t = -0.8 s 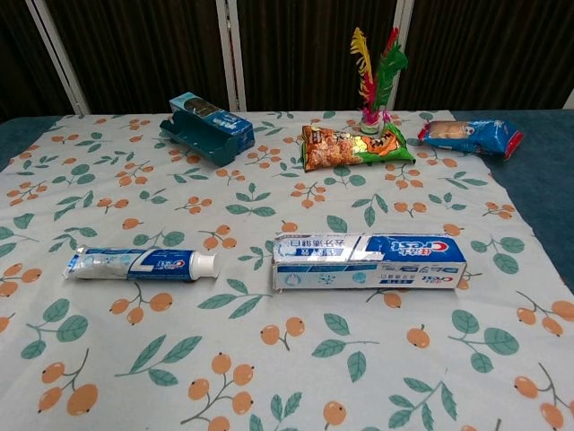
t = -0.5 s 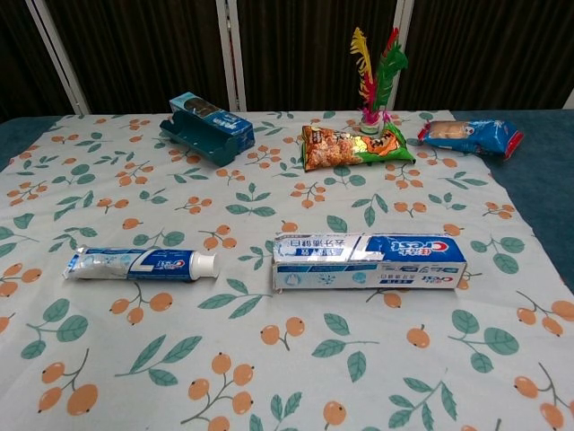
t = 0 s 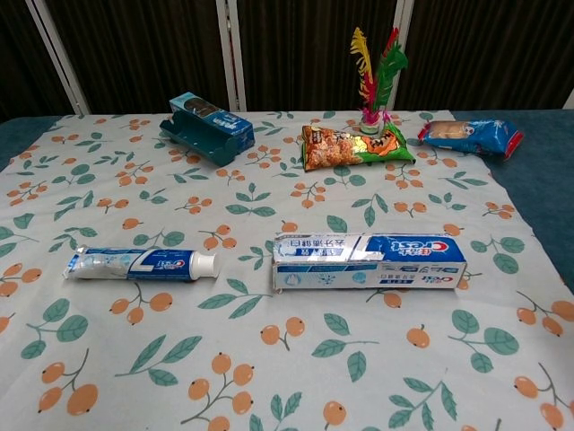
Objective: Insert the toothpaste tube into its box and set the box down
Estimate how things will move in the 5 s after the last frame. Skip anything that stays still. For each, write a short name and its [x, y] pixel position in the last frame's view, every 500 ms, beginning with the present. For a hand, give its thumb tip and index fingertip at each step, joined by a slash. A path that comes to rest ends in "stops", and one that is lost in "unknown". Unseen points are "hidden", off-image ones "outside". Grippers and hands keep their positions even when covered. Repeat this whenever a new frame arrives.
Crest toothpaste box: [369, 262] [369, 262] [369, 262] [369, 262] [379, 259] [417, 221] [457, 182] [489, 165] [513, 156] [518, 145] [491, 139]
toothpaste tube with white cap: [141, 264] [141, 264] [141, 264] [141, 264] [141, 264] [141, 264] [141, 264] [141, 264] [141, 244] [149, 178] [186, 62]
left robot hand: outside outside outside outside outside outside outside [109, 276]/[139, 230] [121, 262]/[140, 227] [132, 190]/[142, 162] [164, 71]/[178, 40]
right robot hand: outside [428, 260]/[388, 162] [353, 287]/[321, 202] [349, 294]/[322, 218] [352, 279]/[336, 223] [380, 230]/[371, 183] [416, 192]/[406, 143] [446, 175]/[435, 125] [468, 165]/[456, 114] [472, 153]/[464, 102] [447, 146]/[441, 94]

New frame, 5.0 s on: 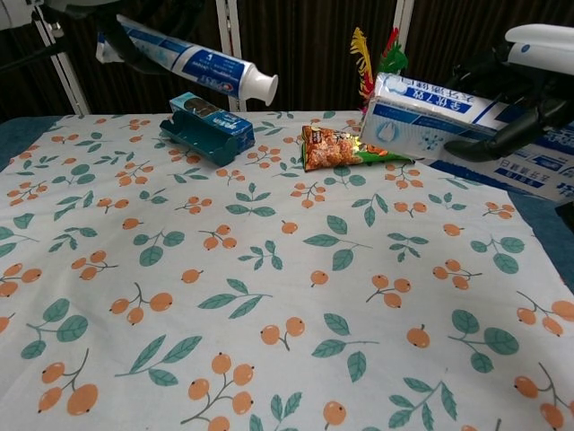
Crest toothpaste box: [491, 139] [482, 126] [481, 109] [495, 72] [518, 40] [532, 49] [569, 40] hidden hidden [540, 251] [518, 295]
toothpaste tube with white cap: [186, 62] [242, 51] [296, 38] hidden hidden hidden hidden hidden hidden hidden hidden
left robot hand: [164, 71]/[178, 40] [218, 60]/[232, 28] [269, 47]/[283, 13] outside outside outside outside outside outside outside outside
right robot hand: [447, 146]/[441, 94] [440, 132]/[438, 79] [442, 112]/[445, 59] [457, 61]/[474, 19] outside [504, 1]/[536, 0] outside outside outside [518, 248]/[520, 200] [484, 295]/[483, 247]

